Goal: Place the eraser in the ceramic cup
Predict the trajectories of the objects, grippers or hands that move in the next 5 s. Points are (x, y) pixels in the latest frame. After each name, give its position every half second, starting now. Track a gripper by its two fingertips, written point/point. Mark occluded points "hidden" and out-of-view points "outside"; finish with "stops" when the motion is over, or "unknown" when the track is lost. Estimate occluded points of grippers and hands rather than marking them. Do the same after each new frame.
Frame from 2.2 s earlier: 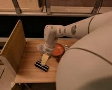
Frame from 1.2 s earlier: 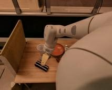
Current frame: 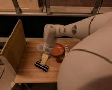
robot's right gripper: (48, 55)/(44, 66) (45, 58)/(41, 69) (45, 59)/(41, 70) (46, 56)/(44, 68) (46, 56)/(44, 68) (42, 60)/(41, 71) (42, 62)/(41, 72) (41, 60)/(41, 70) (38, 57)/(39, 68) (38, 57)/(39, 68) (39, 59)/(40, 69)

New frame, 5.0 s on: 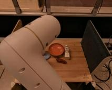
black and white striped eraser: hidden hidden hidden (43, 64) (41, 57) (40, 53) hidden (34, 49) (33, 45) (34, 41) (37, 43)
robot's right gripper: (39, 59)/(40, 69) (39, 62)/(39, 71) (40, 63)/(39, 71) (40, 65)/(39, 68) (38, 62)/(38, 62) (35, 52)/(35, 53) (31, 50)/(30, 51) (32, 49)/(32, 50) (32, 46)/(32, 46) (32, 40)/(32, 40) (35, 42)/(35, 43)

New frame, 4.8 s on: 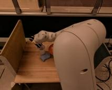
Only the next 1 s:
black and white striped eraser: (36, 42) (38, 44) (39, 45)
robot's right gripper: (33, 40)/(33, 41) (36, 44)/(36, 44) (36, 44)/(36, 45)

